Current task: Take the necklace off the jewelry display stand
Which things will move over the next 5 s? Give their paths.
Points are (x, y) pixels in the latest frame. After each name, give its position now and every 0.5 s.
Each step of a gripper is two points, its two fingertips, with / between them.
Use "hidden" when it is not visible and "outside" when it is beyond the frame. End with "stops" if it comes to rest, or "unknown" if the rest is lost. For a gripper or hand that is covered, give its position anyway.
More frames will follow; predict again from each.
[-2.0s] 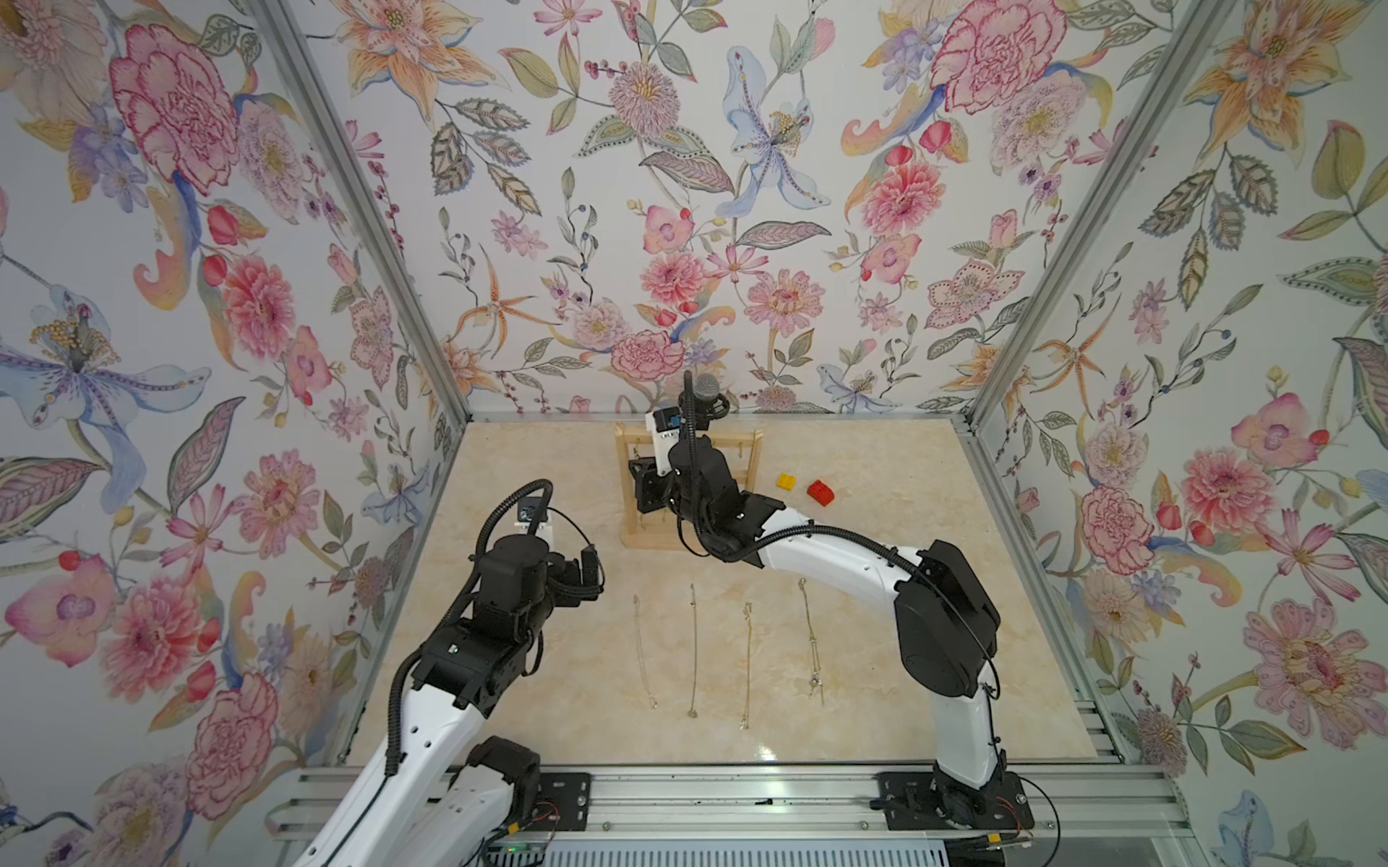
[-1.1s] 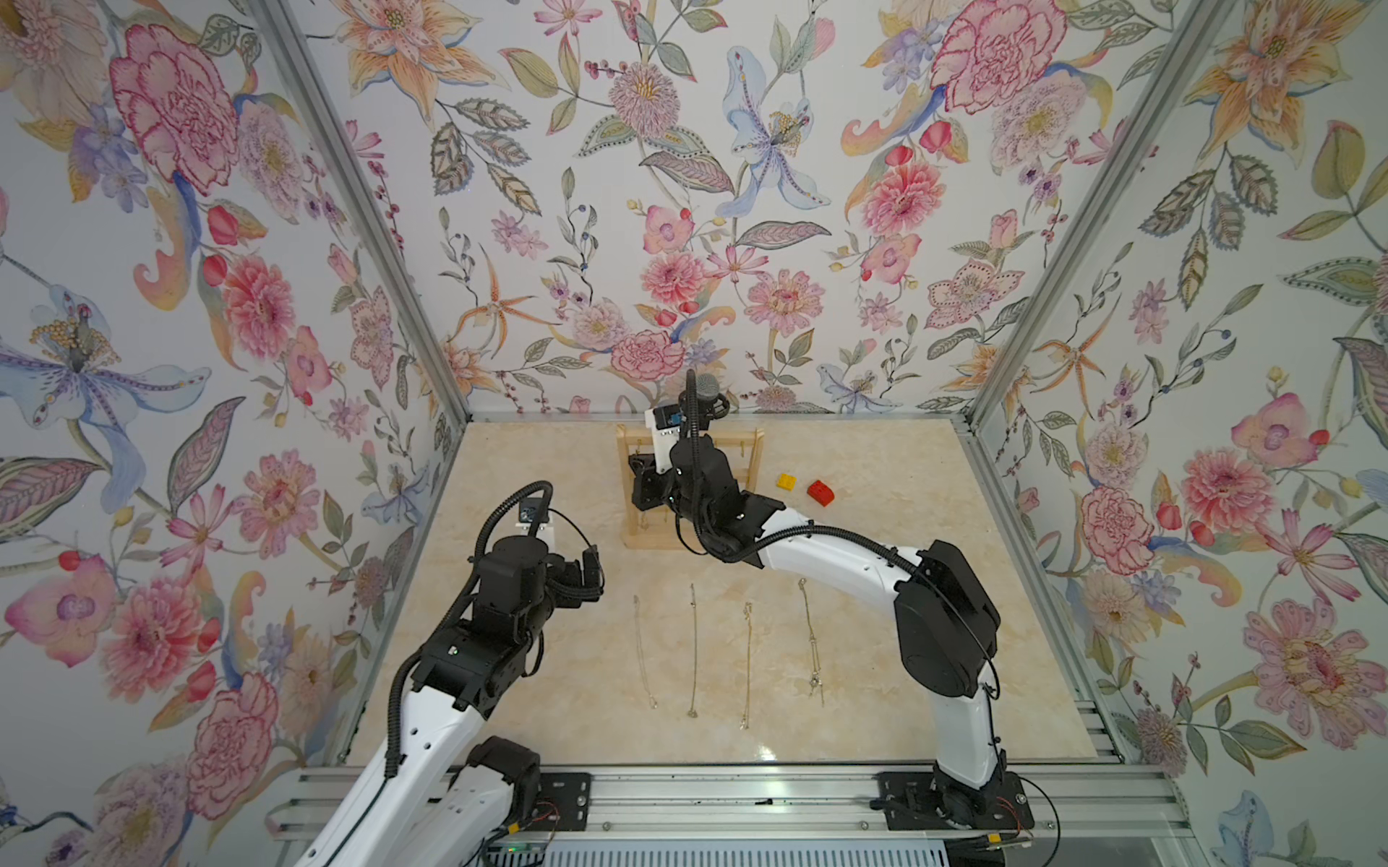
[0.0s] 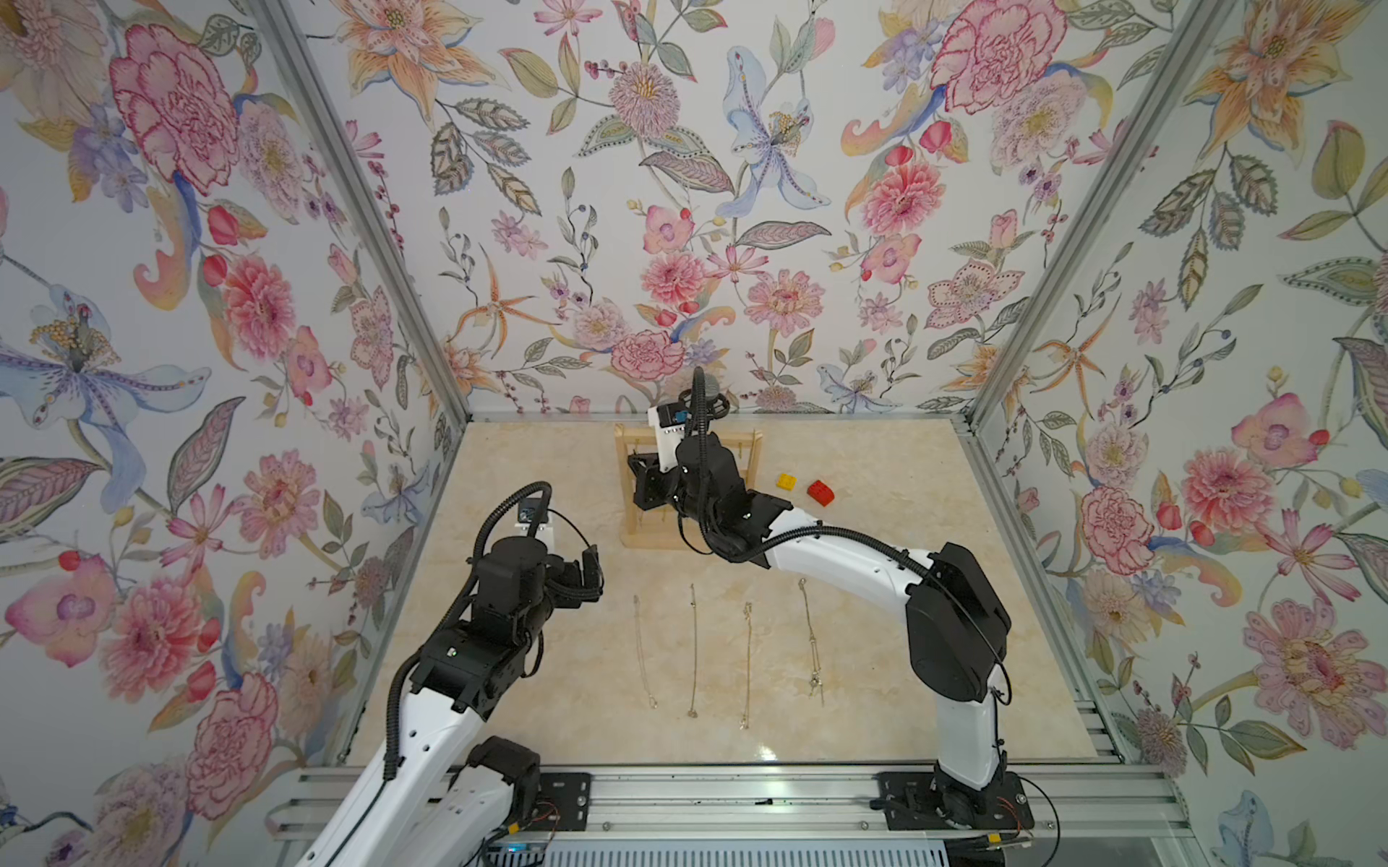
thin gold chain necklace: (629, 477) (629, 477) (629, 477) (629, 477) (629, 477) (628, 477) (627, 477) (633, 483) (654, 502) (704, 528) (770, 543)
robot's right gripper: (628, 458)/(629, 458) (627, 459)/(628, 459) (629, 458)/(630, 458) (625, 455)/(626, 455) (622, 441)/(623, 441) (621, 438)/(622, 438) (617, 438)/(618, 438) (623, 440)/(624, 440) (648, 454)/(649, 454) (700, 485)/(701, 484) (785, 489)/(786, 489)

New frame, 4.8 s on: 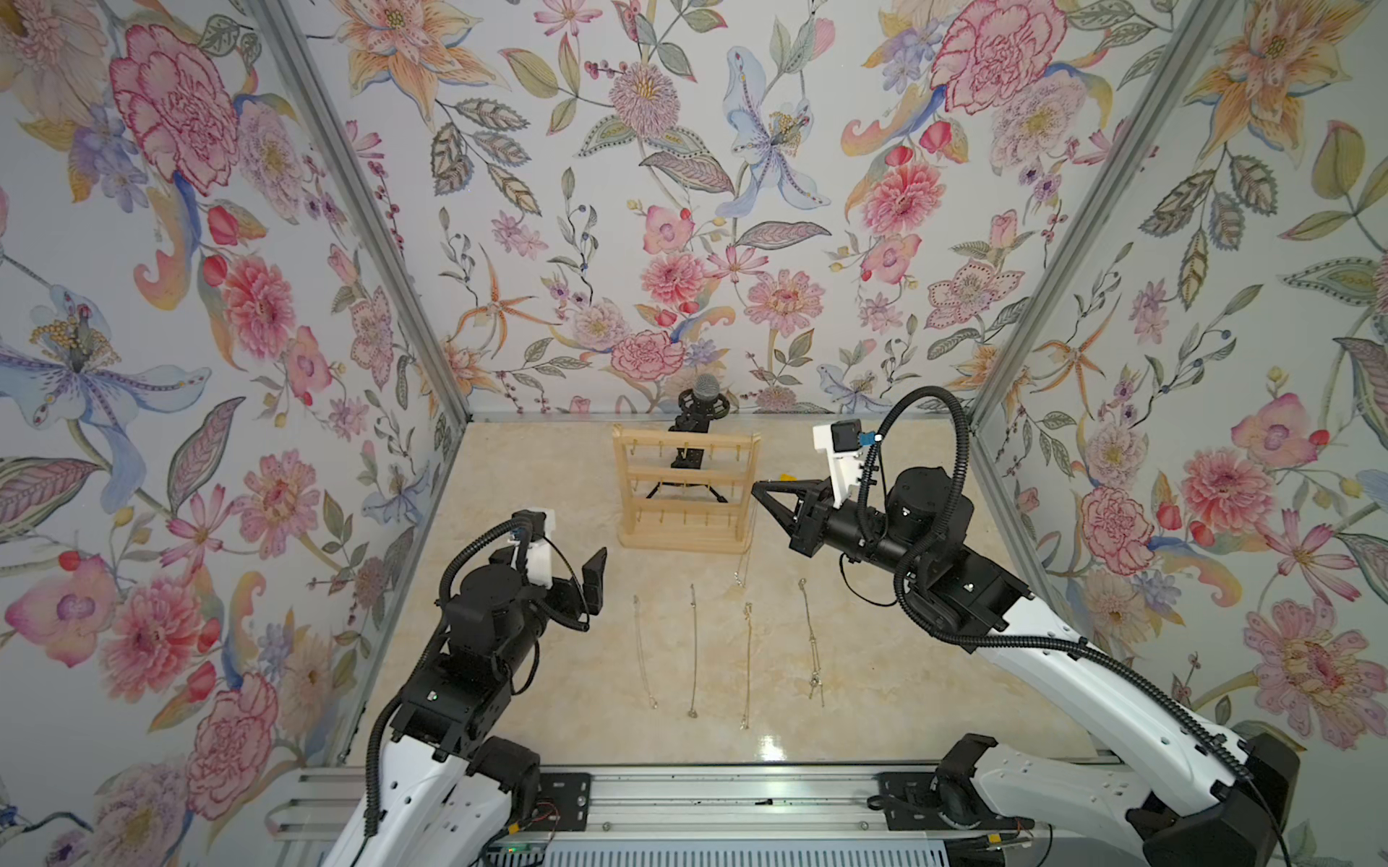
thin gold chain necklace: (746, 540) (805, 547) (847, 556) (859, 564) stops
robot's left gripper: (541, 540)/(604, 551) (553, 539)/(614, 552) (585, 536)/(641, 551) (701, 526)/(749, 557) (783, 532)/(816, 566) (835, 555)/(856, 594) (855, 553)/(871, 584) (858, 571)/(869, 591) (861, 580)/(870, 598) (867, 593)/(869, 598) (868, 595)/(868, 596)
robot's right gripper: (753, 488)/(754, 488) (827, 492)/(827, 492) (866, 511)/(866, 511) (873, 523)/(873, 523) (871, 530)/(872, 530) stops

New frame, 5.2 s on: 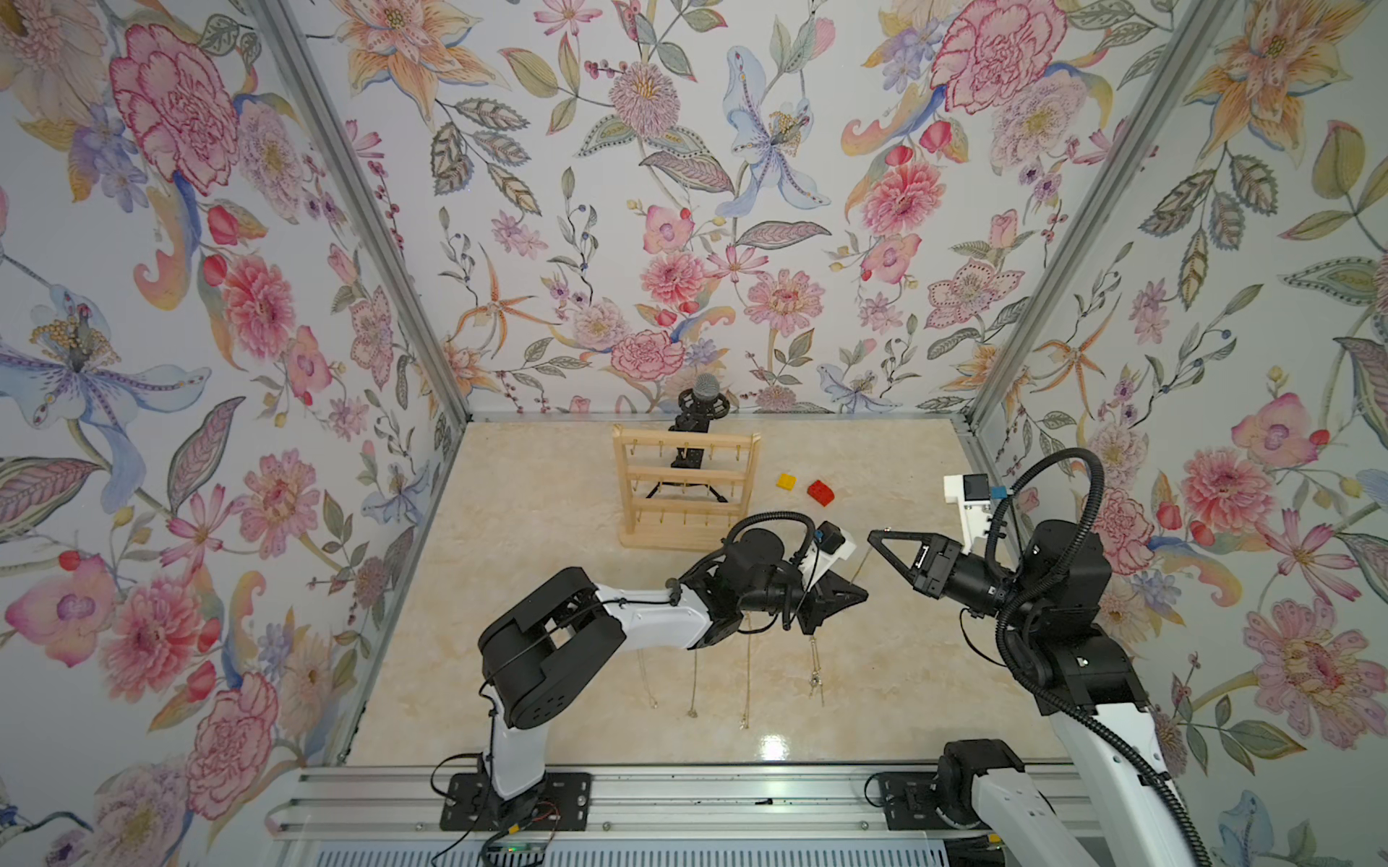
thin gold chain necklace: (854, 572) (865, 592) (870, 620) (870, 631) (870, 643) (867, 650) (860, 657) stops
robot's left gripper: (866, 596)/(867, 597) (875, 622)/(876, 623) (882, 655)/(883, 656) (882, 664)/(883, 664) (889, 678)/(890, 678) (888, 692)/(889, 693) (882, 692)/(885, 694) (875, 683)/(886, 689) (867, 673)/(889, 685) (857, 665)/(891, 685) (846, 663)/(884, 685)
robot's right gripper: (870, 535)/(871, 536) (879, 554)/(879, 554) (886, 582)/(886, 582) (885, 597)/(886, 598) (884, 607)/(885, 608) (875, 613)/(876, 613) stops

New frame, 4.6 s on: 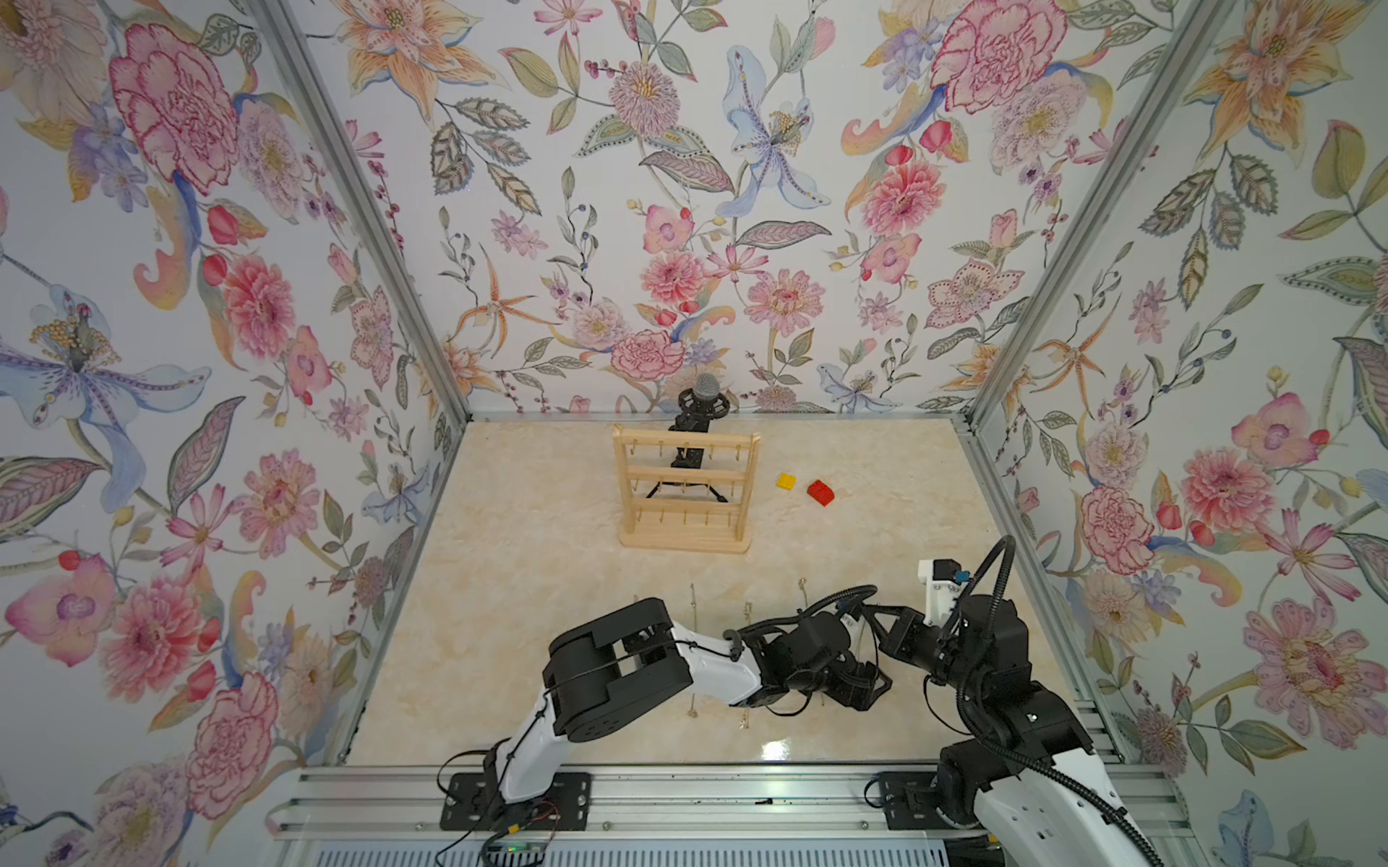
robot's left gripper: (854, 665)/(890, 685) (842, 663)/(881, 686) (831, 655)/(870, 680) (811, 641)/(852, 670) (787, 616)/(832, 648) (749, 616)/(793, 649) (736, 617)/(779, 650) stops
robot's right gripper: (864, 610)/(865, 611) (868, 617)/(869, 618) (867, 619)/(868, 619) (861, 608)/(862, 608) (860, 593)/(861, 594) (856, 590)/(858, 590) (850, 588)/(852, 588) (845, 587)/(846, 587) (841, 583)/(852, 586) (837, 573)/(852, 578) (853, 545)/(882, 554)

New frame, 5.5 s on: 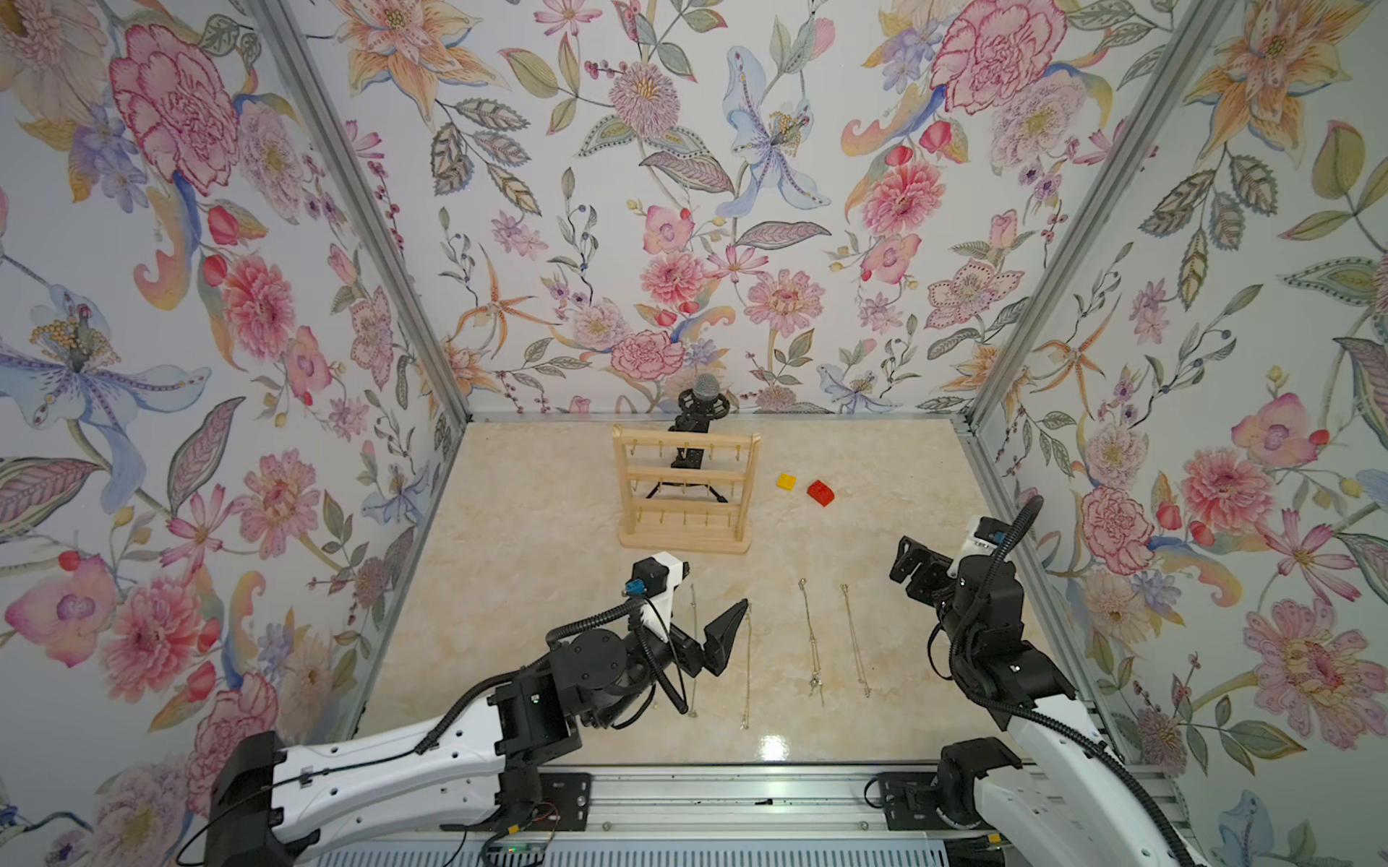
robot's left gripper: (689, 566)/(745, 601) (616, 519)/(684, 545) (539, 465)/(617, 477) (494, 457)/(563, 458) (502, 512)/(564, 511) (485, 512)/(546, 510) (489, 537)/(547, 537) (492, 525)/(550, 528) stops
robot's right gripper: (903, 540)/(957, 562) (925, 544)/(980, 568) (913, 551)/(969, 571) (895, 559)/(952, 568) (882, 561)/(938, 564) (896, 543)/(953, 550) (897, 545)/(954, 552) (896, 546)/(953, 552) (897, 546)/(955, 552) (873, 546)/(927, 541) (881, 534)/(934, 533)

